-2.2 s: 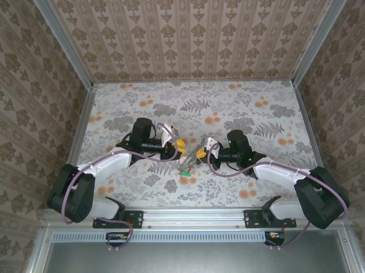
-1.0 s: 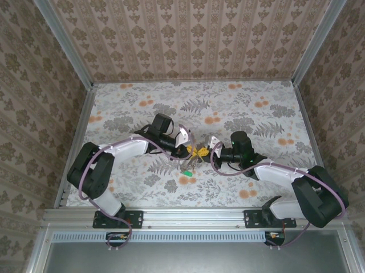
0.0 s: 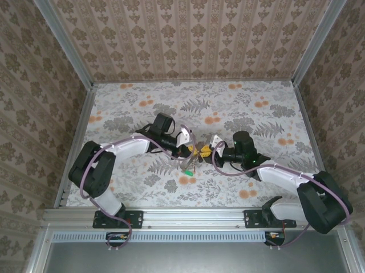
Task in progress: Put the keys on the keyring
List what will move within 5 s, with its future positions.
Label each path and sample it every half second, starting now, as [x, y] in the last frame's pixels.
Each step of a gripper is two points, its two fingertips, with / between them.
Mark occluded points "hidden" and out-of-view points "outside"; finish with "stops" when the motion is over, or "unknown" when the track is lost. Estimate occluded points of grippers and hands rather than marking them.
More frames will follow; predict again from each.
robot's left gripper: [196, 153]/[196, 153] [194, 150]/[194, 150] [193, 151]/[193, 151] [193, 153]/[193, 153] [194, 153]/[194, 153] [195, 154]/[195, 154] [194, 152]/[194, 155] [194, 149]/[194, 152] [195, 146]/[195, 150] [196, 151]/[196, 155] [197, 150]/[196, 153]

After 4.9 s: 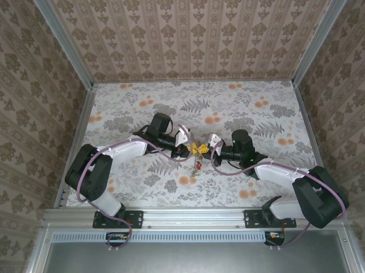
key with green tag: [194, 173] [194, 175] [193, 177] [191, 178] [187, 178] [188, 178] [190, 179] stops
key with red tag: [199, 165] [199, 165] [198, 165] [197, 165] [196, 166] [195, 168] [196, 169] stops
robot's left gripper: [197, 150]/[196, 153] [197, 150]/[197, 153] [197, 151]/[197, 151] [195, 152]/[195, 152] [195, 153]/[195, 153] [196, 154]/[196, 154] [196, 155]/[196, 155] [196, 157]/[196, 157] stops
robot's right gripper: [198, 150]/[198, 150] [198, 150]/[198, 150] [198, 150]/[198, 149] [201, 151]/[202, 147] [199, 151]/[200, 147] [199, 157]/[200, 153] [202, 158]/[203, 151] [201, 155]/[202, 150] [199, 157]/[200, 151] stops

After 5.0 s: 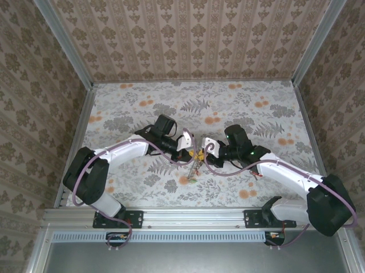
robot's right gripper: [199, 158]/[199, 154] [198, 156]/[198, 156] [198, 154]/[198, 154] [198, 155]/[199, 153] [208, 145]/[211, 141] [247, 142]/[252, 144] [256, 161]/[261, 165] [250, 169]/[256, 172] [242, 168]/[247, 171] [248, 162]/[254, 166] [248, 168]/[253, 172]

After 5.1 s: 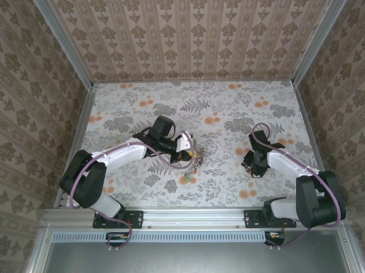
key with green tag: [187, 179] [187, 177] [187, 176] [190, 178] [190, 178] [189, 177] [189, 177] [188, 176] [188, 176] [189, 177] [196, 181]
key with red tag: [255, 173] [245, 170] [236, 167] [236, 167] [236, 167] [236, 167] [235, 167] [235, 167] [235, 166] [233, 165] [223, 157]
robot's right gripper: [245, 166]/[251, 170] [230, 161]/[235, 165] [230, 155]/[237, 157] [230, 161]/[234, 162] [229, 162]/[231, 163] [230, 163]/[232, 163] [231, 163]/[232, 163] [231, 162]/[231, 162] [230, 162]/[232, 162] [230, 159]/[230, 159] [222, 152]/[222, 152]

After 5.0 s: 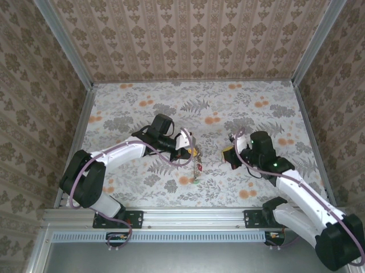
key with red tag: [223, 157] [213, 156] [209, 158] [205, 159] [202, 159] stops
robot's right gripper: [222, 152]/[222, 152] [213, 152]/[213, 152] [206, 148]/[206, 148] [202, 156]/[202, 156] [202, 154]/[202, 154] [199, 154]/[199, 153] [200, 154]/[200, 153] [201, 155]/[202, 154] [199, 154]/[199, 154] [199, 152]/[199, 152] [202, 150]/[202, 150]

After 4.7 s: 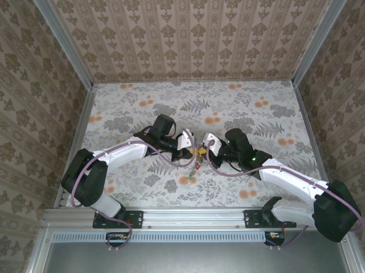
metal keyring holder with yellow grip: [196, 162] [198, 161] [198, 161] [198, 161] [200, 161] [201, 160] [202, 159] stops
key with green tag: [191, 176] [200, 178] [197, 177] [196, 177] [201, 179] [204, 177] [207, 175] [201, 176] [200, 175] [204, 175] [199, 170]
key with red tag: [197, 166] [202, 165] [202, 165] [202, 165] [206, 164] [207, 164] [208, 163] [205, 164] [205, 163] [209, 163] [205, 164]
key with red tag: [200, 158] [202, 157] [202, 157] [203, 156] [205, 156] [206, 156] [206, 156] [206, 156] [206, 156] [209, 157] [209, 158]
robot's left gripper: [197, 154]/[197, 154] [198, 153]/[198, 153] [199, 152]/[199, 152] [199, 151]/[199, 153] [199, 150]/[199, 154] [201, 149]/[201, 154] stops
robot's right gripper: [200, 151]/[201, 151] [203, 150]/[203, 149] [204, 148]/[204, 148] [203, 148]/[203, 147] [203, 148]/[203, 147] [203, 148]/[203, 147] [203, 148]/[203, 148] [205, 148]/[205, 148] stops

